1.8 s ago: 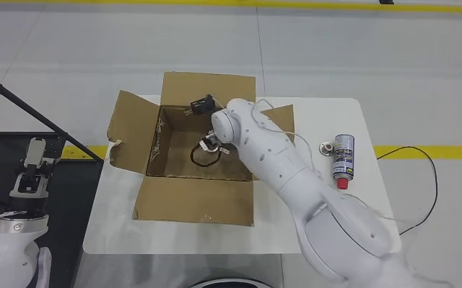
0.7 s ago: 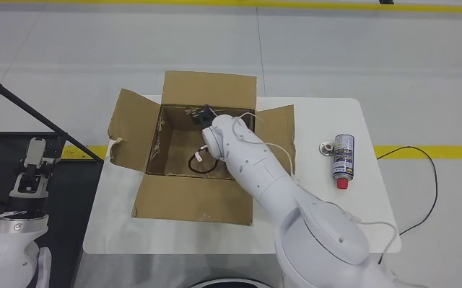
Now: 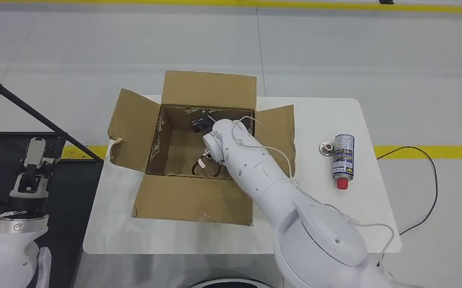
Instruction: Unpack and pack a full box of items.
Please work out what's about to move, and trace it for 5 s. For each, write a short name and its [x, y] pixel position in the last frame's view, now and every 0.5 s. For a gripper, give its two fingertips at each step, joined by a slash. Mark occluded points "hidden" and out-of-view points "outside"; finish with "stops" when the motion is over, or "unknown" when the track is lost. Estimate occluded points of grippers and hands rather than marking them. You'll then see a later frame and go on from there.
white tape roll: hidden hidden [201, 149] [189, 143] [194, 137] [260, 136] [278, 152] [296, 167] [310, 180] stops
robot's left gripper: [46, 144]/[37, 141] [46, 144]/[37, 141] [46, 144]/[37, 141] [46, 144]/[37, 141] [46, 144]/[37, 141] [46, 144]/[37, 141] [46, 144]/[37, 141] [46, 144]/[37, 141] [46, 144]/[37, 141] [46, 144]/[37, 141] [53, 145]/[62, 142]
robot's right gripper: [211, 153]/[223, 146] [217, 154]/[218, 153] [204, 146]/[205, 146] [191, 139]/[191, 138] [187, 137]/[188, 137] [289, 125]/[290, 124] [327, 156]/[328, 156] [319, 173]/[320, 173] [317, 178]/[318, 178] [307, 180]/[325, 181] [299, 163]/[345, 166]

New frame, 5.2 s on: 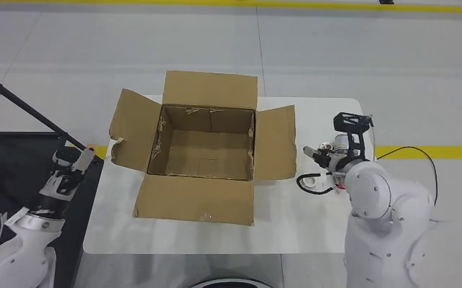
robot's left gripper: [70, 149]/[91, 150] [73, 150]/[96, 150] [82, 152]/[104, 153] [73, 149]/[95, 150] [70, 149]/[91, 150] [71, 149]/[93, 150] [74, 148]/[95, 150] [70, 145]/[86, 148] [67, 146]/[82, 148] stops
robot's right gripper: [302, 148]/[349, 155] [295, 146]/[341, 152] [279, 163]/[315, 163] [261, 167]/[298, 165] [261, 156]/[299, 157] [280, 160]/[321, 160] [297, 167]/[340, 159] [304, 162]/[348, 156] [306, 164]/[341, 157] [309, 170]/[329, 165] [308, 173]/[323, 170]

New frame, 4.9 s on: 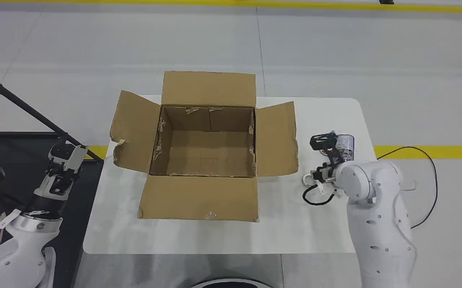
white tape roll: [310, 180] [310, 180] [310, 180] [312, 177] [316, 161] [300, 120] [234, 109] [209, 131] hidden hidden hidden
robot's right gripper: [308, 172]/[325, 169] [308, 176]/[320, 174] [307, 179]/[319, 177] [312, 180]/[314, 179] [322, 160]/[323, 160] [307, 113]/[308, 113] [229, 100]/[230, 100] [202, 125]/[203, 125] [204, 145]/[205, 144] [197, 150]/[208, 144] [189, 151]/[202, 143]

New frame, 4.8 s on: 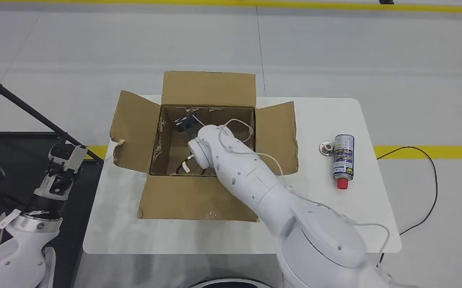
spray can with red cap: [344, 160] [344, 160] [344, 160] [344, 160] [344, 160] [344, 160] [344, 160] [344, 160] [343, 141] [336, 115] [284, 110]
robot's right gripper: [195, 151]/[207, 143] [180, 148]/[195, 139] [195, 157]/[229, 135] [310, 98]/[365, 106] [337, 124]/[384, 136] [333, 146]/[376, 155] [327, 155]/[367, 160] [328, 159]/[357, 163] [332, 146]/[352, 149] [321, 116]/[344, 115] [269, 97]/[293, 93]

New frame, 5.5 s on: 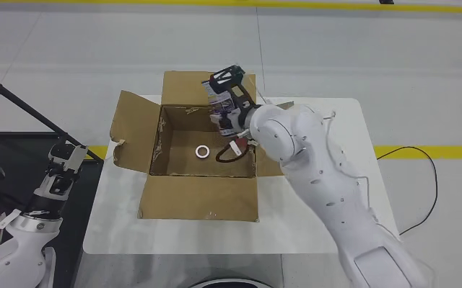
spray can with red cap: [224, 112] [214, 129] [216, 141] [217, 147] stops
robot's right gripper: [212, 116]/[233, 105] [207, 138]/[223, 125] [209, 150]/[224, 136] [212, 155]/[226, 142] [208, 154]/[222, 140] [200, 158]/[229, 131] [194, 162]/[224, 130] [246, 114]/[294, 98] [324, 96]/[369, 109] [324, 127]/[366, 138] [318, 137]/[346, 145]

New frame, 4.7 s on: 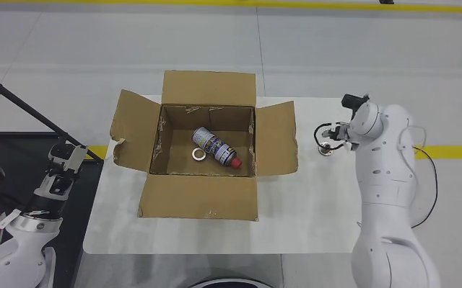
round metal flange: [326, 149] [326, 149] [326, 149] [325, 149] [326, 147] [326, 120] [267, 128] [209, 135] hidden hidden hidden
robot's right gripper: [320, 132]/[357, 142] [318, 140]/[341, 147] [319, 142]/[335, 147] [321, 144]/[331, 147] [323, 142]/[331, 144] [325, 116]/[333, 118] [270, 102]/[279, 100] [206, 134]/[214, 129] [193, 154]/[200, 149] [197, 163]/[203, 157] [197, 170]/[207, 160]

